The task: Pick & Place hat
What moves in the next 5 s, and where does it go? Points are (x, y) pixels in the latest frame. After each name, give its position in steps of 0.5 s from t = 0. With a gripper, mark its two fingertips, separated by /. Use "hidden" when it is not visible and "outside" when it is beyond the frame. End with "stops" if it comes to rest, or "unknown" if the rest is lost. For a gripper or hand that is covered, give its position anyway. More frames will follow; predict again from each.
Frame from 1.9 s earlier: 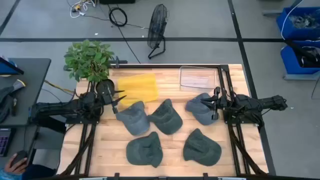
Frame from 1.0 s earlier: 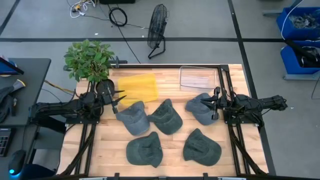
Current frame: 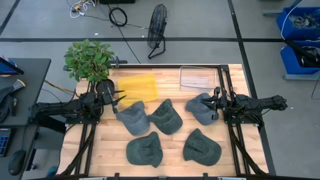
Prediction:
robot's left gripper: (125, 91)/(126, 95) (125, 91)/(126, 95) (125, 91)/(126, 95) (125, 91)/(126, 95) (125, 91)/(126, 95) (125, 91)/(126, 95) (124, 91)/(125, 95) (123, 88)/(124, 91) (126, 87)/(126, 92) (144, 91)/(144, 96) (145, 91)/(145, 98)
robot's right gripper: (200, 101)/(200, 100) (200, 101)/(200, 100) (200, 101)/(200, 100) (200, 101)/(200, 100) (200, 101)/(200, 100) (200, 101)/(200, 100) (200, 101)/(200, 100) (205, 100)/(205, 93) (195, 107)/(196, 100) (200, 107)/(203, 101) (196, 110)/(199, 104)

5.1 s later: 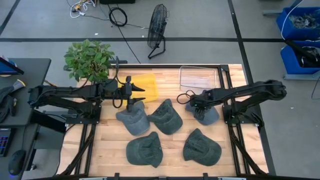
blue baseball cap: (202, 109) (204, 107) (204, 99) (202, 83) (201, 77) (199, 78) stops
blue baseball cap: (134, 118) (134, 118) (134, 118) (134, 118) (134, 118) (134, 118) (134, 118) (134, 118) (135, 118) (136, 118) (151, 120)
dark green baseball cap: (166, 118) (166, 118) (166, 118) (166, 118) (166, 118) (166, 118) (166, 118) (166, 118) (167, 118) (167, 118) (183, 120)
robot's left gripper: (145, 91)/(145, 98) (145, 92)/(145, 99) (145, 92)/(145, 99) (145, 92)/(145, 99) (145, 92)/(145, 99) (145, 92)/(145, 99) (144, 92)/(145, 99) (139, 105)/(140, 111) (136, 118)/(138, 123) (139, 120)/(139, 122) (153, 119)/(153, 120)
robot's right gripper: (196, 110)/(199, 104) (196, 109)/(196, 108) (194, 91)/(194, 91) (195, 76)/(195, 76) (195, 83)/(195, 82) (193, 83)/(193, 79) (181, 95)/(181, 89) (183, 116)/(182, 108) (181, 116)/(180, 108) (177, 116)/(176, 107) (166, 120)/(164, 111)

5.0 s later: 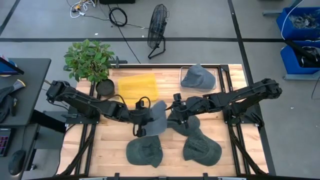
blue baseball cap: (151, 120) (154, 118) (150, 114) (159, 107) (179, 90) (198, 73) (198, 74) stops
robot's left gripper: (153, 119)/(153, 120) (156, 119)/(156, 119) (157, 114)/(157, 115) (157, 109)/(157, 112) (155, 101)/(156, 105) (154, 97)/(155, 102) (153, 96)/(154, 101) stops
robot's right gripper: (166, 120)/(164, 111) (159, 118)/(156, 110) (160, 117)/(158, 113) (164, 109)/(164, 109) (188, 85)/(188, 85) (205, 73)/(205, 73) (201, 74)/(201, 74) (205, 73)/(205, 73) (204, 76)/(204, 76) (203, 84)/(203, 84) (207, 84)/(205, 83)

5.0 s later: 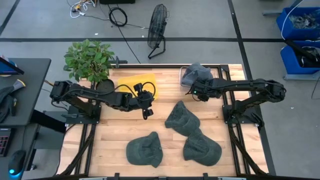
dark green baseball cap: (182, 120) (182, 120) (182, 120) (182, 120) (182, 120) (181, 120) (170, 109) (153, 87) (144, 84) stops
robot's left gripper: (152, 94)/(154, 98) (153, 96)/(154, 100) (154, 110)/(154, 114) (148, 115)/(148, 119) (145, 114)/(145, 119) (145, 113)/(145, 118) (145, 111)/(145, 116) (140, 106)/(140, 109) (137, 105)/(137, 106) stops
robot's right gripper: (207, 84)/(205, 83) (207, 79)/(206, 77) (184, 98)/(184, 97) (182, 115)/(182, 113) (181, 125)/(180, 120) (178, 124)/(178, 123) (169, 109)/(169, 109) (152, 90)/(152, 90) (139, 85)/(139, 85) (143, 86)/(142, 86) (150, 87)/(148, 85)

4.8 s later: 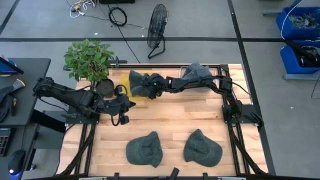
dark green baseball cap: (145, 150) (145, 150) (145, 150) (145, 150) (145, 150) (143, 151) (142, 148) (143, 143) (147, 126) (142, 98) (137, 83)
robot's left gripper: (136, 104)/(136, 104) (136, 104)/(136, 104) (141, 115)/(141, 117) (145, 134)/(142, 139) (147, 146)/(144, 152) (144, 149)/(141, 155) (141, 149)/(138, 154) (143, 146)/(143, 146) (149, 130)/(149, 131) (142, 94)/(142, 94) (143, 80)/(144, 80)
robot's right gripper: (145, 85)/(143, 84) (160, 97)/(159, 96) (171, 110)/(170, 107) (173, 123)/(171, 118) stops

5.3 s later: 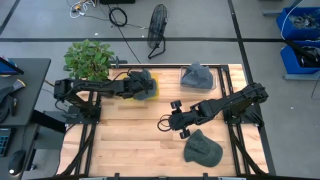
dark green baseball cap: (141, 84) (141, 85) (141, 85) (141, 85) (142, 85) (146, 85) stops
robot's left gripper: (144, 79)/(145, 79) (146, 75)/(147, 77) (134, 86)/(133, 89) (137, 84)/(137, 87) (138, 85)/(138, 88) (143, 87)/(143, 87) (143, 80)/(143, 80) (141, 80)/(141, 80) (139, 88)/(140, 89) (145, 82)/(147, 85) (140, 80)/(142, 84)
robot's right gripper: (171, 123)/(169, 118) (171, 123)/(170, 118) (171, 123)/(169, 118) (173, 116)/(172, 111) (180, 114)/(180, 109) (182, 115)/(181, 111) (181, 116)/(180, 111) (179, 116)/(178, 111) stops

